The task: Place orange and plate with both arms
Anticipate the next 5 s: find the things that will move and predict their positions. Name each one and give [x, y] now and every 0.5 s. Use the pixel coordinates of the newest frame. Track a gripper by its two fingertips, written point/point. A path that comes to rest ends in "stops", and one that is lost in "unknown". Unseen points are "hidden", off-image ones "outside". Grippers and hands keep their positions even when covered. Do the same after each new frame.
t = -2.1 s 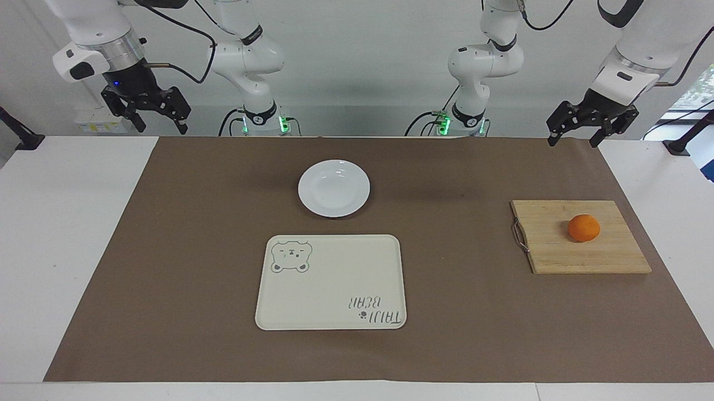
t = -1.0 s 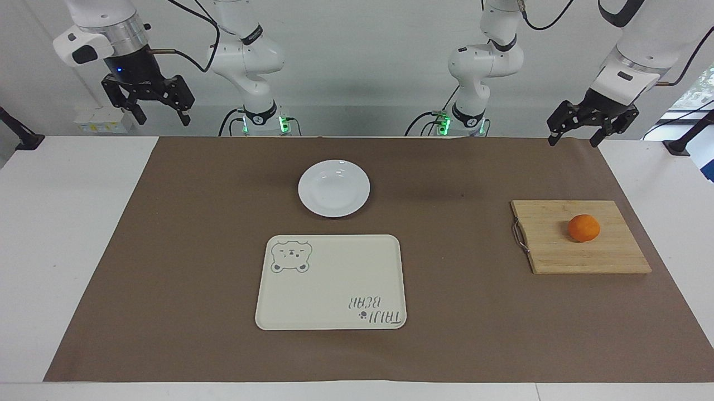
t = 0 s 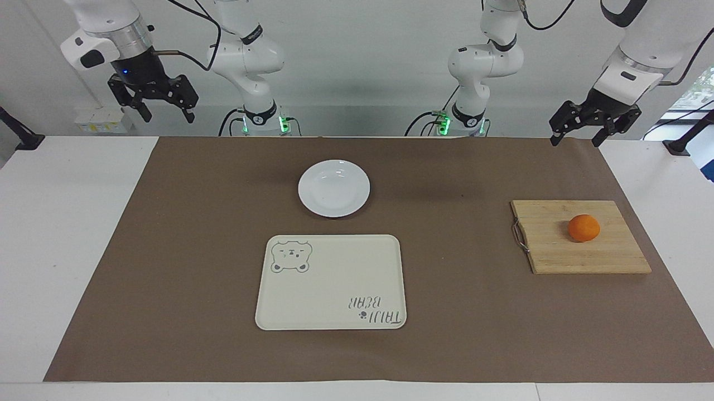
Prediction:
robot's left gripper: [556, 142]/[595, 142] [555, 142]/[594, 142] [557, 142]/[596, 143] [558, 142]/[597, 143] [562, 145]/[601, 145] [587, 178]/[624, 176] [596, 202]/[629, 200] [580, 226]/[611, 224] [575, 228]/[607, 226] [571, 229]/[602, 227] [576, 229]/[600, 227]
robot's right gripper: [150, 118]/[190, 120] [150, 118]/[190, 119] [150, 118]/[190, 119] [160, 120]/[198, 119] [186, 121]/[221, 116] [206, 133]/[238, 125] [219, 149]/[248, 139] [219, 152]/[248, 141] [197, 154]/[229, 146] [167, 151]/[204, 150] [148, 136]/[188, 136]

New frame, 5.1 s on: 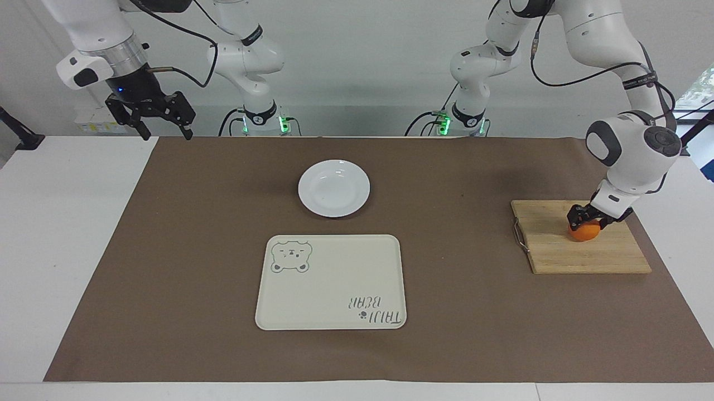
orange: [585, 227] [547, 218] [474, 205] [402, 190] [352, 188] [340, 190] [333, 190] stops
robot's left gripper: [576, 229]/[601, 227] [555, 213]/[582, 215] [461, 202]/[487, 208] [393, 186]/[417, 193] [338, 185]/[360, 191] [325, 188]/[346, 194] [320, 186]/[343, 193] [329, 183]/[358, 190] [376, 187]/[408, 191] [433, 192]/[468, 197] [468, 188]/[505, 194]
robot's right gripper: [149, 137]/[188, 136] [145, 136]/[185, 137] [146, 136]/[188, 138] [146, 136]/[187, 138] [147, 137]/[188, 138] [153, 137]/[193, 138] [170, 138]/[207, 135] [196, 144]/[229, 136] [228, 163]/[256, 153] [245, 173]/[269, 161] [267, 180]/[288, 168]

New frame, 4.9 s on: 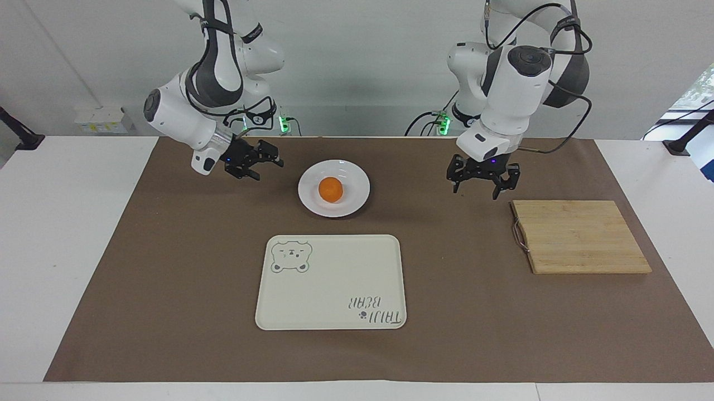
orange: [330, 189] [330, 189] [330, 189] [330, 189] [330, 189] [333, 188] [341, 187] [353, 185] [356, 188] [338, 211] [342, 240]
white plate: [334, 188] [334, 188] [334, 188] [334, 188] [334, 188] [335, 187] [340, 187] [343, 187] [340, 195] [336, 229] [343, 262]
robot's left gripper: [457, 191]/[494, 197] [493, 176]/[533, 183] [506, 169]/[547, 174] [509, 153]/[549, 158] [515, 150]/[554, 155] [523, 148]/[563, 152] [525, 147]/[564, 152] [528, 148]/[567, 152] [528, 147]/[567, 152] [531, 146]/[571, 150] [533, 147]/[573, 149]
robot's right gripper: [259, 177]/[281, 165] [277, 180]/[297, 168] [289, 185]/[308, 173] [297, 186]/[314, 175] [303, 185]/[315, 179] [310, 183]/[312, 181] [314, 182]/[315, 181] [318, 178]/[319, 177] [313, 186]/[314, 185] [304, 217]/[306, 216] [313, 249]/[315, 249]

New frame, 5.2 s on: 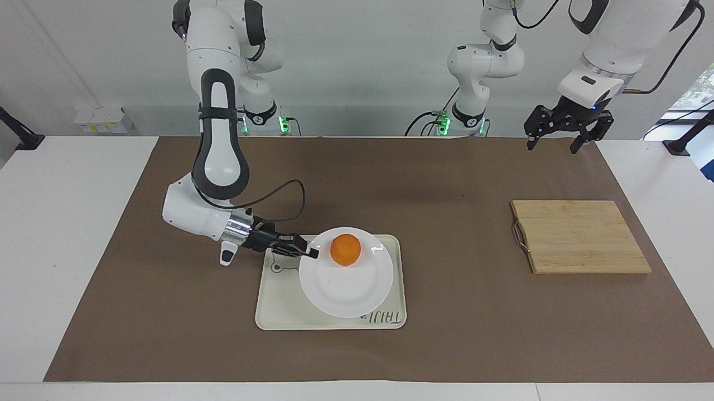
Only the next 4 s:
orange: [346, 250] [347, 254] [339, 253] [330, 248] stops
robot's right gripper: [315, 255]/[317, 254] [319, 260]/[320, 260] [314, 260]/[315, 260] [303, 257]/[305, 256] [287, 255]/[300, 250] [248, 244]/[276, 237] [221, 218]/[252, 218] [188, 191]/[223, 192] [173, 170]/[209, 171]

